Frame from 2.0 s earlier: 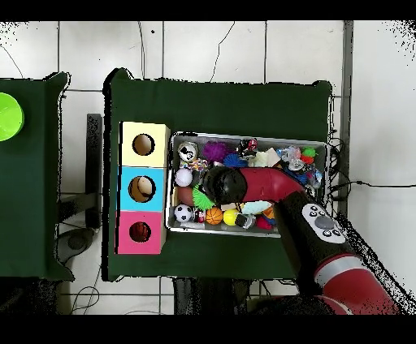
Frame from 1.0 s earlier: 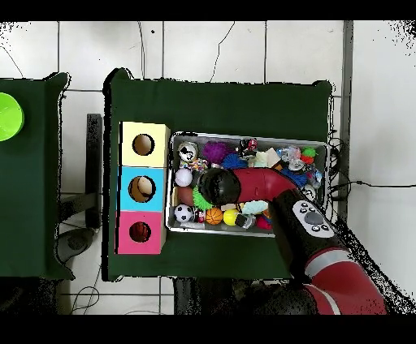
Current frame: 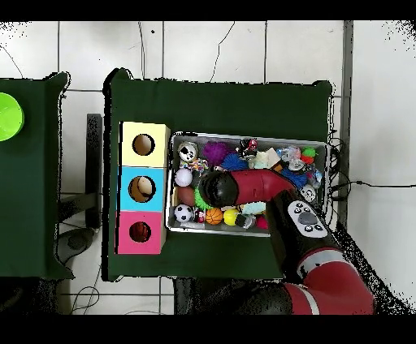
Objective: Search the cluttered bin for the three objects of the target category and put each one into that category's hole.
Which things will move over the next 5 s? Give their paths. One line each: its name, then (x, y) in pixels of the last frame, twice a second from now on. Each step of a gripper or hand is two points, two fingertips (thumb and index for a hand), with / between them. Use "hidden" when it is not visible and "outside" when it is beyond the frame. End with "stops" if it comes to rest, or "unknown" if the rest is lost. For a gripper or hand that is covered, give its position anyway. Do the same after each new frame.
gripper: (213, 179)/(214, 178) (216, 179)/(216, 179) (216, 177)/(216, 177) (204, 172)/(204, 172) (198, 172)/(198, 172) (201, 173)/(201, 173) (202, 189)/(202, 189) (189, 209)/(189, 209) (175, 217)/(175, 217) (164, 214)/(164, 214) (146, 205)/(146, 205)

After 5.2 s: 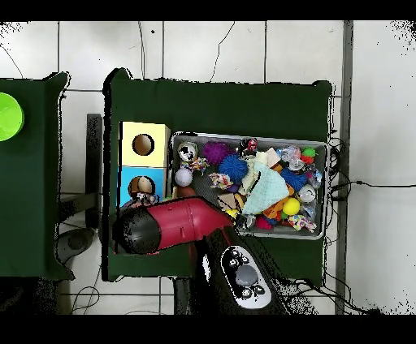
green bowl: (3, 117) (3, 117) (3, 117) (3, 117) (3, 117) (3, 117) (3, 117) (1, 104) (0, 100) stops
human hand: outside outside outside outside outside outside outside (1, 87)/(3, 83) outside (3, 53)/(12, 57) (2, 46)/(9, 49)
gripper: (142, 204)/(142, 204) (141, 205)/(141, 205) (140, 211)/(140, 211) (140, 218)/(140, 218) (142, 224)/(142, 224) (142, 229)/(142, 229) (140, 232)/(140, 232) (133, 228)/(133, 228) (132, 227)/(132, 227) (133, 228)/(133, 226) (135, 233)/(137, 223)

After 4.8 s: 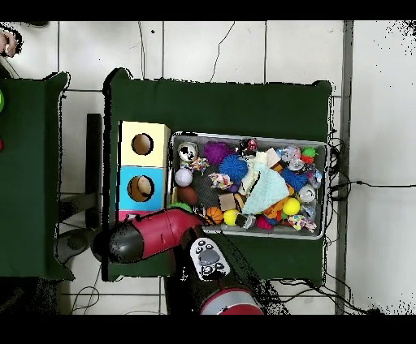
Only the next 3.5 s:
green spiky ball: (178, 215) (183, 204) stops
purple bowl: hidden hidden (1, 216) (2, 197) (3, 184) stops
human hand: (2, 51)/(10, 55) (1, 39)/(7, 41) (1, 34)/(6, 33) outside outside outside outside outside
gripper: (135, 233)/(136, 223) (135, 233)/(136, 223) (135, 233)/(137, 223) (134, 225)/(134, 225) (132, 222)/(132, 222) (138, 209)/(138, 209) (155, 184)/(155, 184) (166, 178)/(166, 178)

